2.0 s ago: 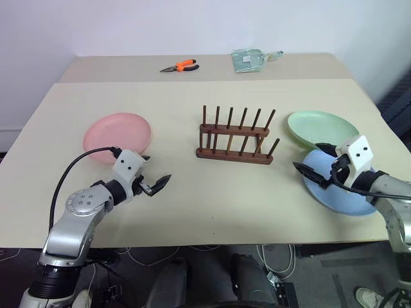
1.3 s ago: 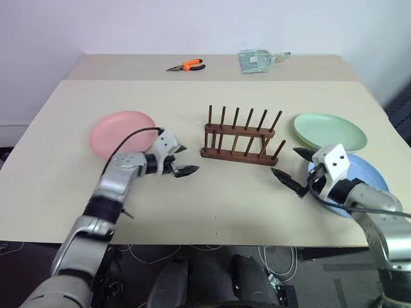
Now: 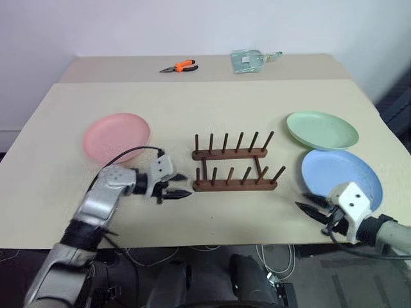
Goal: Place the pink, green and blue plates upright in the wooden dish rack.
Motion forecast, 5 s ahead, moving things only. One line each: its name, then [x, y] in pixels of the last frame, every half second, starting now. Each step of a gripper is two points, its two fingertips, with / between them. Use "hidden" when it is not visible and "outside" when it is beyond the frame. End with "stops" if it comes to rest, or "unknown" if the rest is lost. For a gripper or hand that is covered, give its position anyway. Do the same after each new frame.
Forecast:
pink plate: [119, 137] [119, 137] [119, 137] [127, 132] [164, 104] [202, 77] [234, 62] [261, 53] [279, 82] [278, 103] [275, 111]
wooden dish rack: [236, 164] [241, 152] [241, 137] stops
left gripper: [192, 193]/[187, 178] [214, 180]/[211, 175] [201, 159]/[194, 155] [163, 135]/[142, 127] [170, 108]/[156, 103] [177, 81]/[170, 80] [185, 69]/[173, 69] [181, 93]/[157, 89] [220, 160]/[203, 139] [232, 178]/[218, 153] [234, 183]/[220, 157]
right gripper: [295, 202]/[302, 194] [262, 181]/[267, 179] [263, 167]/[269, 160] [259, 174]/[272, 150] [243, 143]/[248, 142] [227, 113]/[225, 135] [225, 95]/[224, 119] [253, 88]/[266, 89] [273, 98]/[289, 96] [288, 123]/[305, 114] [309, 148]/[327, 127]

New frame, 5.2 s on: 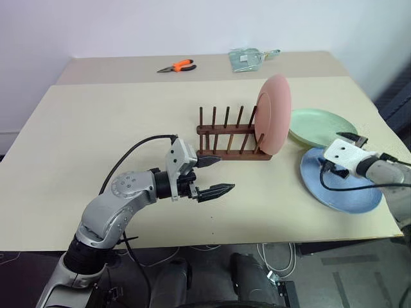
green plate: [326, 131] [325, 78] [324, 13] [261, 71] [250, 110] [247, 117] stops
blue plate: [344, 182] [344, 182] [344, 182] [344, 182] [344, 182] [344, 182] [313, 138] [274, 82] [227, 60] [222, 68] [217, 76]
left gripper: [235, 185]/[222, 158] [221, 179]/[206, 155] [202, 170]/[187, 150] [195, 173]/[180, 153] [198, 172]/[182, 152] [210, 177]/[195, 155] [203, 175]/[188, 153] [191, 170]/[175, 150] [180, 166]/[164, 149] [180, 170]/[164, 152] [180, 173]/[164, 156]
right gripper: [318, 158]/[336, 133] [328, 93]/[341, 83] [335, 21]/[347, 24] [258, 81]/[269, 82] [248, 100]/[267, 93] [297, 158]/[323, 145] [290, 119]/[312, 109] [267, 53]/[282, 48] [229, 27]/[239, 28] [223, 32]/[232, 33] [217, 37]/[225, 37]

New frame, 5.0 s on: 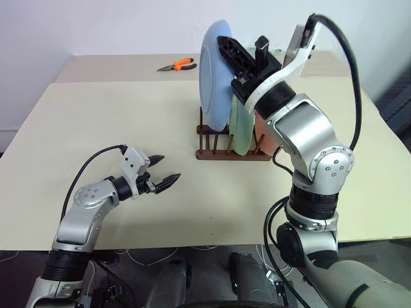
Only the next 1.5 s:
blue plate: [217, 76] [214, 98] [212, 115] [213, 115]
left gripper: [180, 173]/[164, 156] [183, 173]/[167, 155] [183, 170]/[167, 152] [164, 169]/[146, 153]
right gripper: [217, 37]/[225, 37] [215, 53]/[226, 54] [233, 59]/[258, 58] [322, 157]/[351, 144]

